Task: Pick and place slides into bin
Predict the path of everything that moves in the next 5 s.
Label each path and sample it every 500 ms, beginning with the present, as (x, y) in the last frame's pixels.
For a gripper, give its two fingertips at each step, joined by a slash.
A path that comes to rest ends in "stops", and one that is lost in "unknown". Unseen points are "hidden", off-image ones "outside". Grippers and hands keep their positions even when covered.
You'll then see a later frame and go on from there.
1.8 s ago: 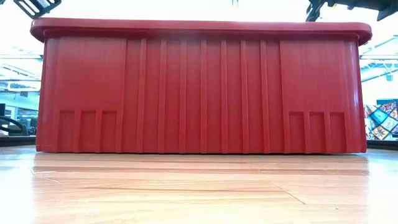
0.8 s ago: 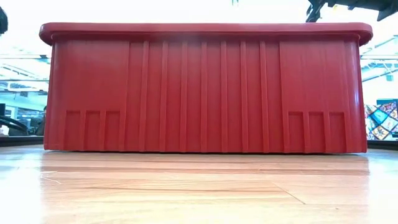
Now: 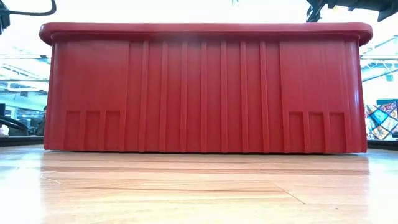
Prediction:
left gripper: outside outside outside outside outside outside outside outside outside (142, 56)/(148, 55) (149, 72)/(155, 71)

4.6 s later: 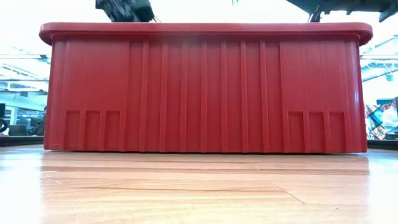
left gripper: (142, 56)/(148, 55) (151, 76)/(157, 75) (159, 95)/(165, 95) (168, 115)/(174, 115) (168, 115)/(178, 115) (163, 115)/(182, 115) (160, 100)/(178, 100) outside outside outside outside
right gripper: outside outside outside (282, 1)/(282, 4) (284, 0)/(285, 1) outside outside outside outside (296, 5)/(296, 8) (296, 4)/(296, 7)

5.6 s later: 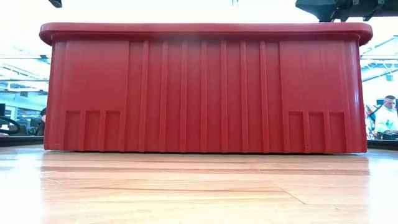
left gripper: outside (81, 0)/(80, 1) (76, 0)/(74, 0) (73, 1)/(72, 2) (79, 2)/(78, 4) stops
right gripper: (296, 2)/(296, 6) (296, 3)/(296, 7) (295, 4)/(295, 8) (296, 8)/(296, 12) (296, 14)/(296, 18) stops

